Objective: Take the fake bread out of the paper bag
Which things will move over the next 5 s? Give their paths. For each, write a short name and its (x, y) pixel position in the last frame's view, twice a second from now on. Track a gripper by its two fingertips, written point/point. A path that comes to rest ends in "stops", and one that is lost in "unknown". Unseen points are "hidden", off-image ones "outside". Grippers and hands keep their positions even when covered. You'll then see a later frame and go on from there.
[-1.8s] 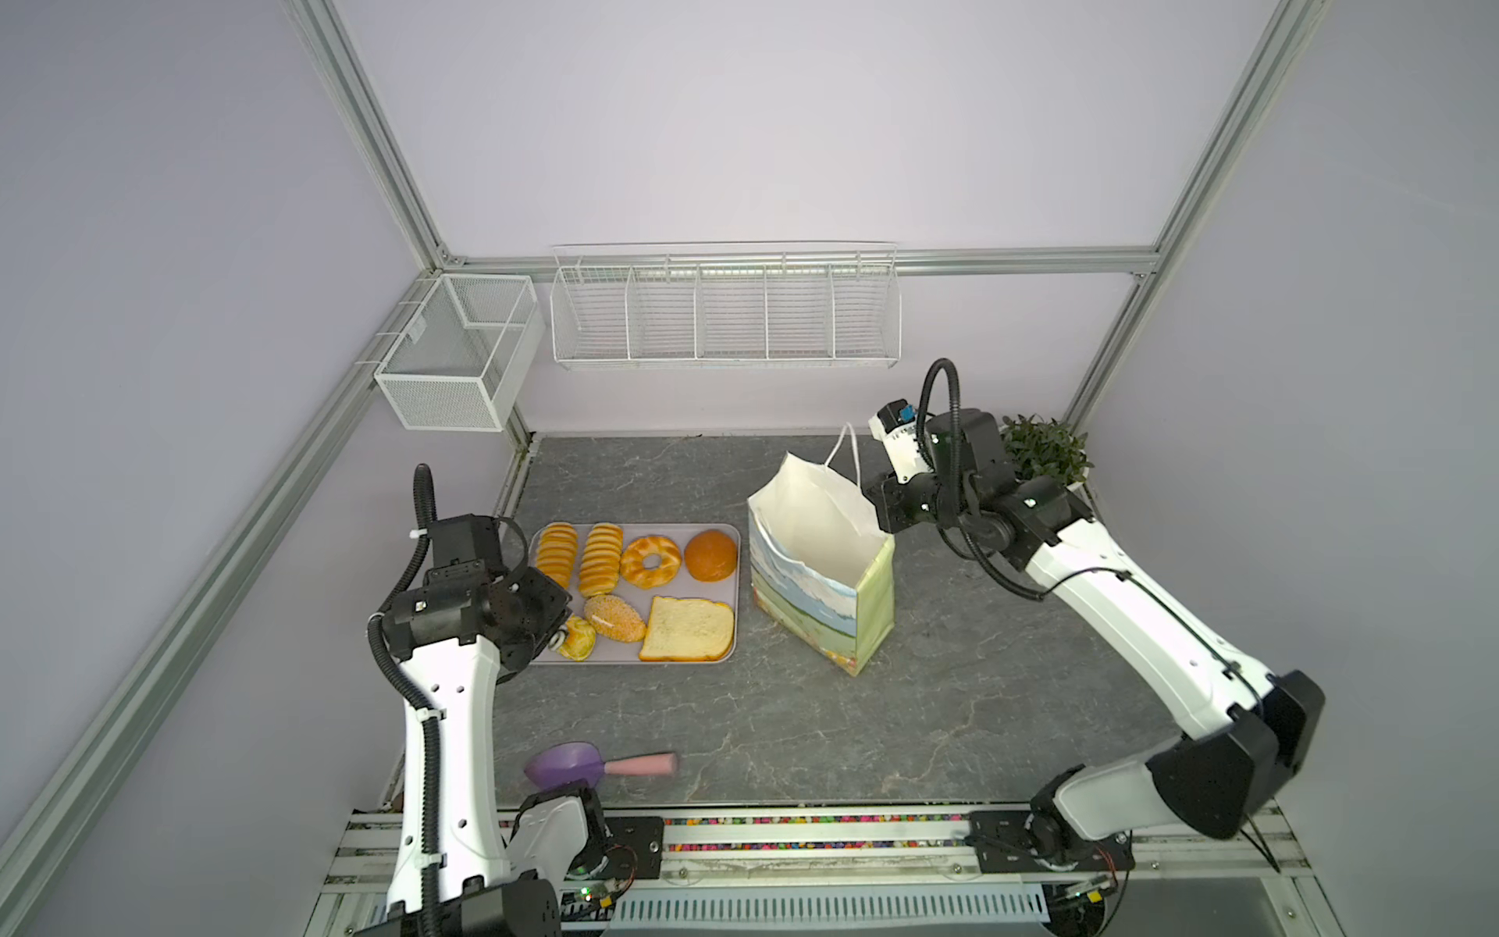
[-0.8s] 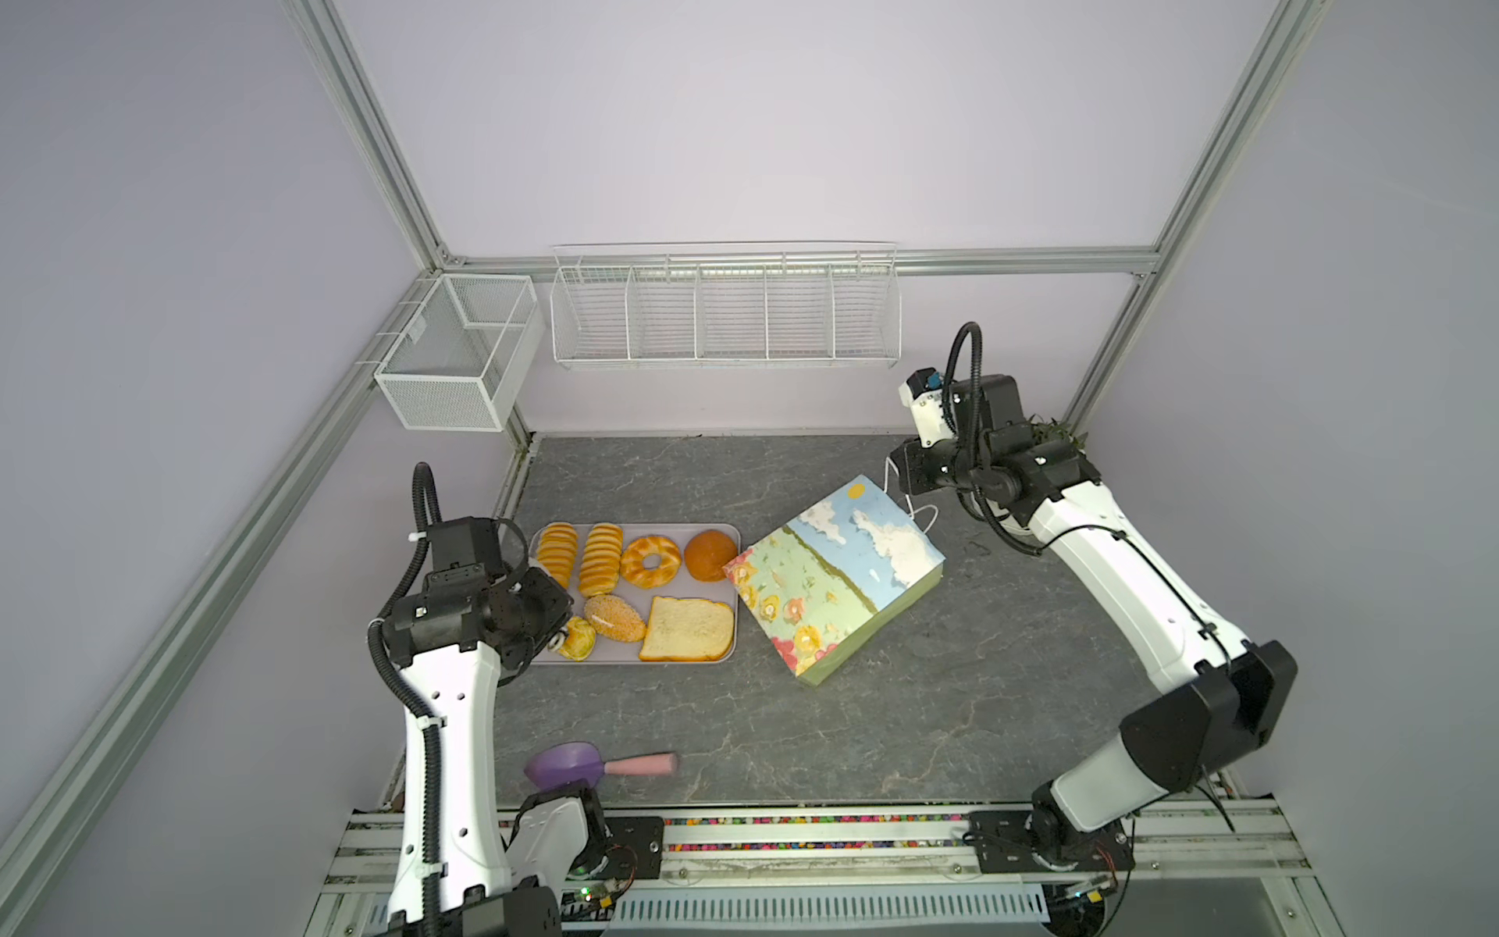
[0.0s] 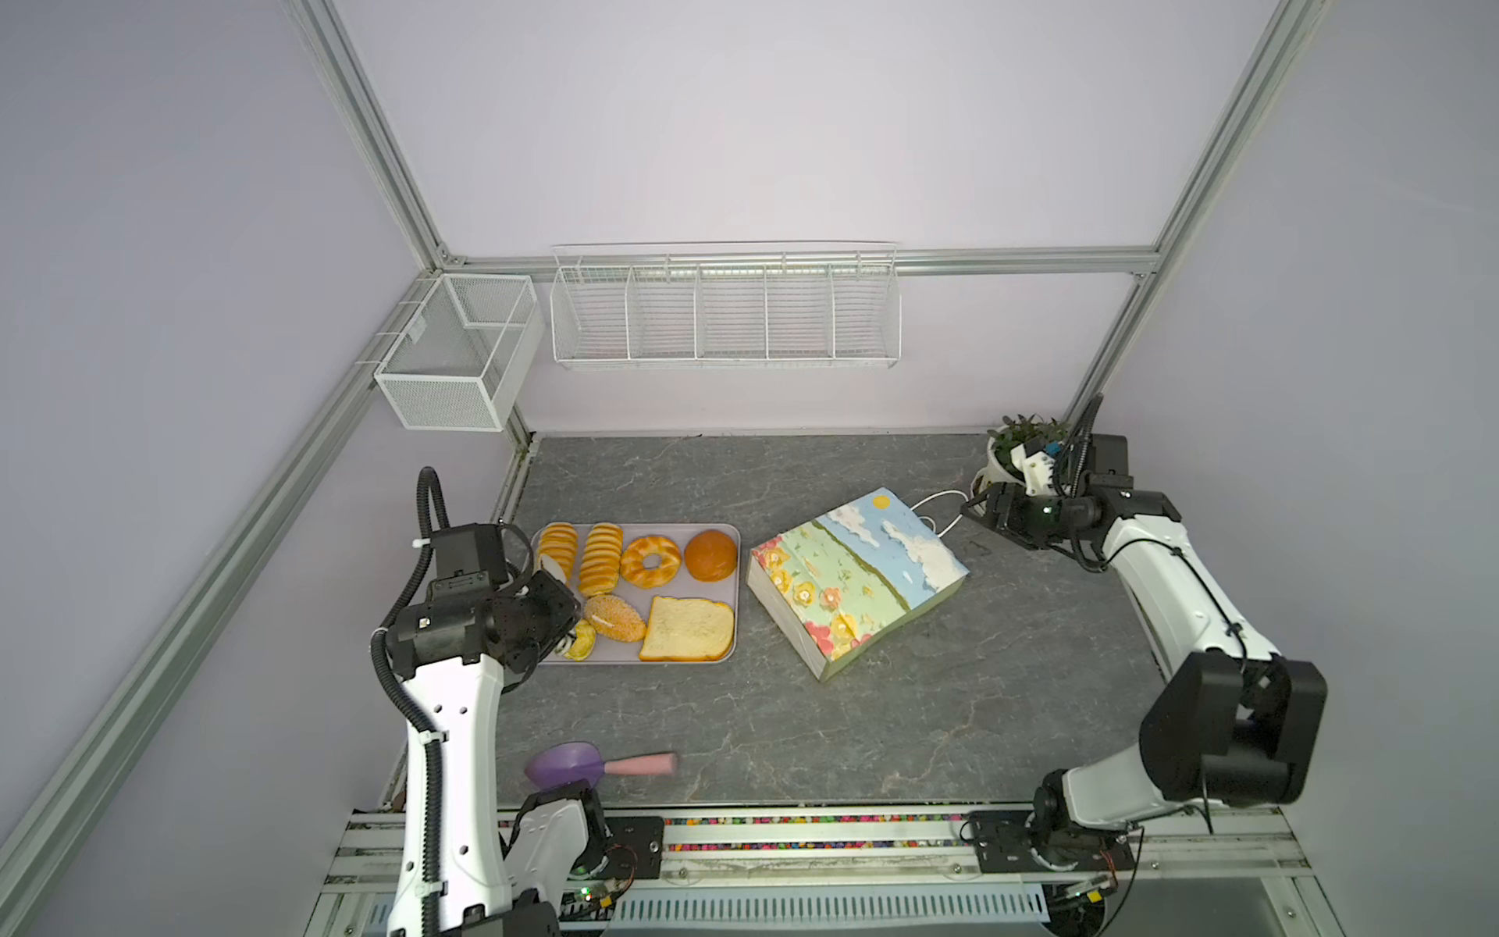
printed paper bag: (855, 579) (850, 580) (870, 561) (915, 519) (932, 503) stops
metal tongs: (555, 602) (560, 604) (568, 606) (581, 609) (587, 609) hidden hidden hidden (565, 611) stops
right gripper: (963, 504)/(967, 513) (932, 520)/(938, 531) (929, 507)/(936, 518) (953, 465)/(960, 474) (910, 476)/(919, 490) (924, 481)/(938, 504) (948, 484)/(966, 518) (964, 542)/(987, 579) (958, 566)/(983, 604) (951, 566)/(977, 603) (946, 563)/(972, 600)

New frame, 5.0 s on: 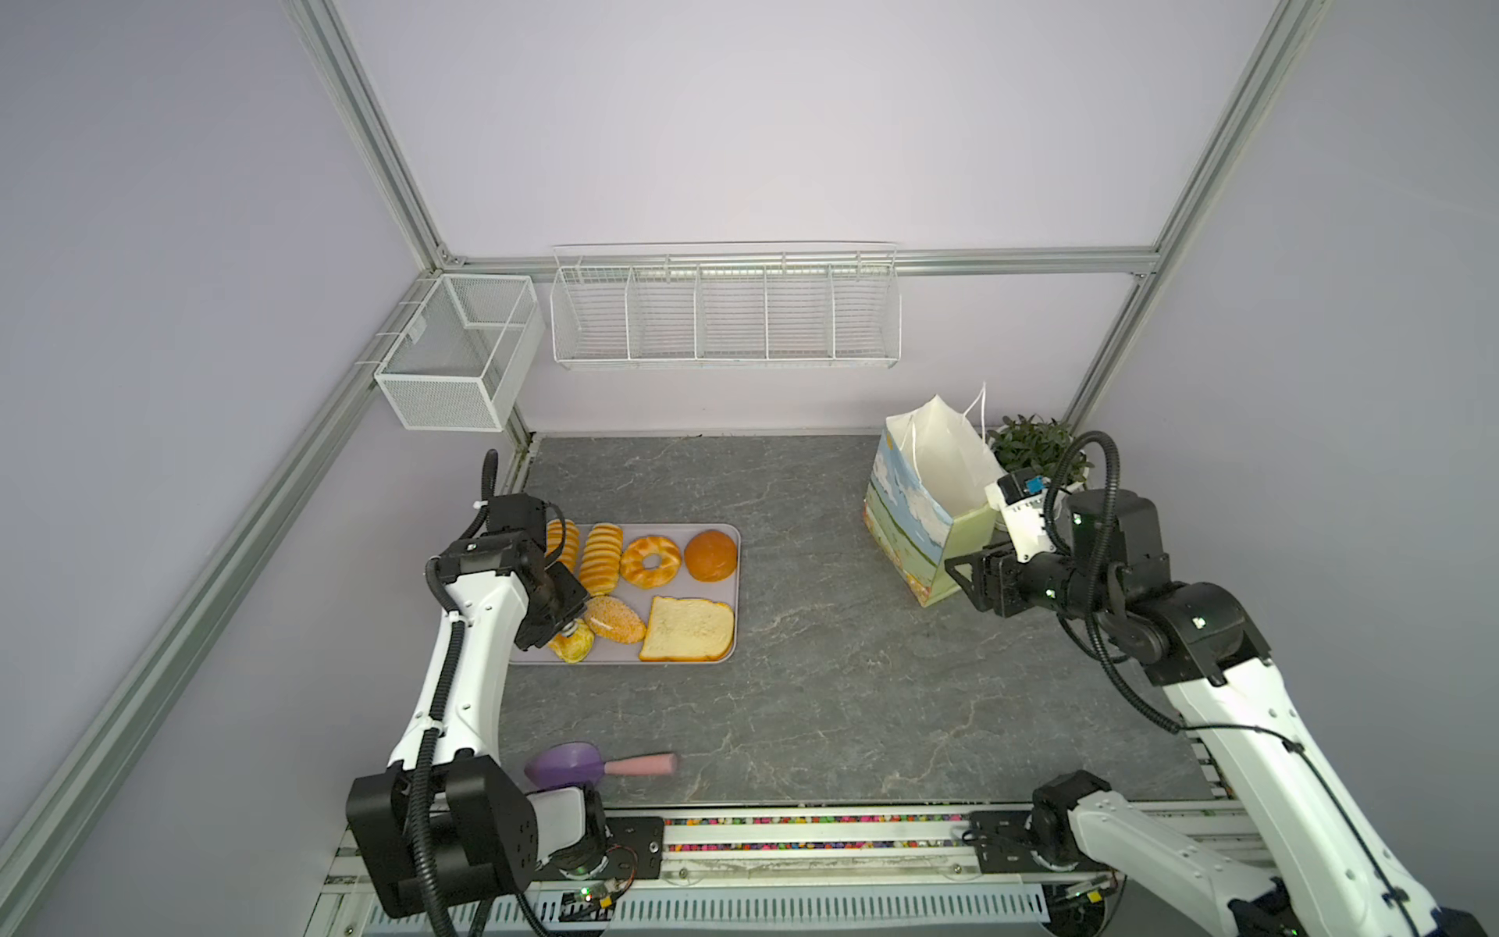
metal tongs: (557, 616) (563, 623) (569, 632) (568, 634) (565, 629) (563, 626) (561, 629) (562, 635) (568, 638) (567, 648) (560, 665)
left gripper: (550, 628)/(574, 607) (555, 636)/(579, 615) (562, 647)/(586, 627) (561, 649)/(587, 630) (557, 646)/(583, 627) (556, 643)/(582, 626) (552, 645)/(580, 632) (554, 653)/(582, 640) (562, 657)/(590, 643) (562, 667)/(590, 653) (554, 684)/(581, 670)
right gripper: (946, 562)/(972, 600) (943, 567)/(970, 605) (940, 571)/(970, 608) (940, 573)/(971, 611) (941, 574)/(972, 614) (937, 577)/(969, 616) (930, 583)/(963, 621) (914, 592)/(948, 628) (893, 600)/(928, 634) (881, 601)/(916, 635) (877, 601)/(913, 636)

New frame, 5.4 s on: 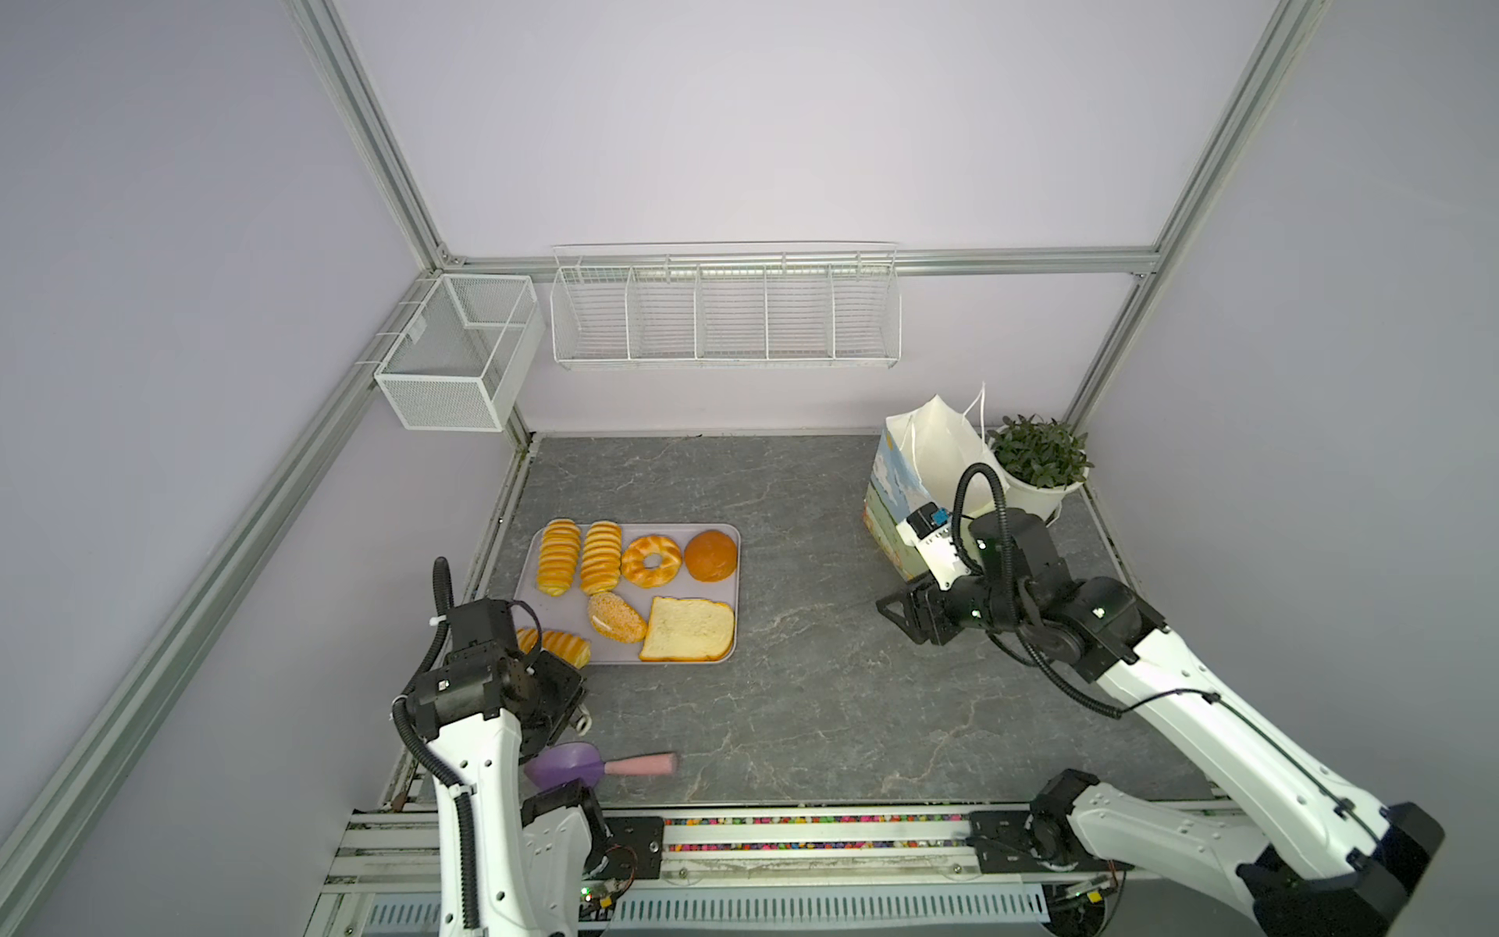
metal tongs: (555, 672) (553, 666) (552, 659) (554, 648) (616, 623) (740, 608) (802, 618) (817, 630) stops
left gripper: (548, 691)/(576, 679) (546, 684)/(574, 672) (543, 676)/(571, 664) (544, 664)/(572, 654) (602, 636)/(631, 633) (724, 617)/(754, 622) (786, 628)/(818, 635) (796, 629)/(839, 639) (682, 590)/(728, 599) (564, 578)/(613, 583) (539, 568)/(597, 575)
right gripper: (876, 604)/(911, 637) (874, 604)/(909, 636) (873, 603)/(908, 635) (876, 602)/(910, 636) (906, 608)/(934, 646) (946, 624)/(961, 663) (979, 623)/(982, 659) (996, 606)/(995, 641) (1003, 594)/(999, 626) (991, 583)/(988, 610) (982, 569)/(980, 595)

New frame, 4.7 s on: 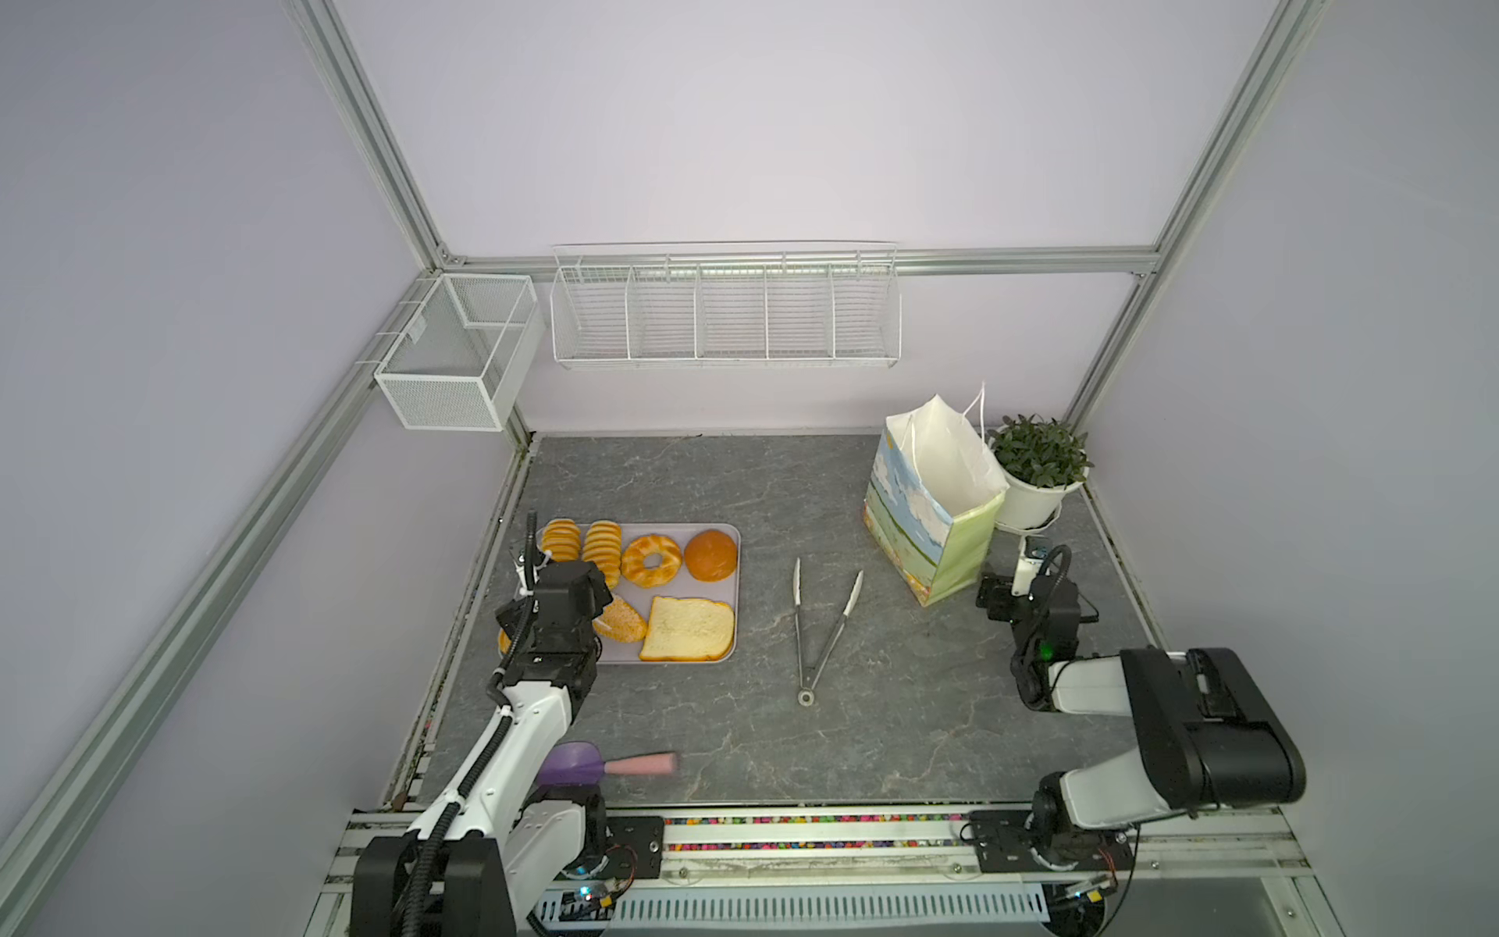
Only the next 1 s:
left gripper: (536, 581)/(588, 586) (541, 562)/(602, 569) (553, 537)/(616, 550)

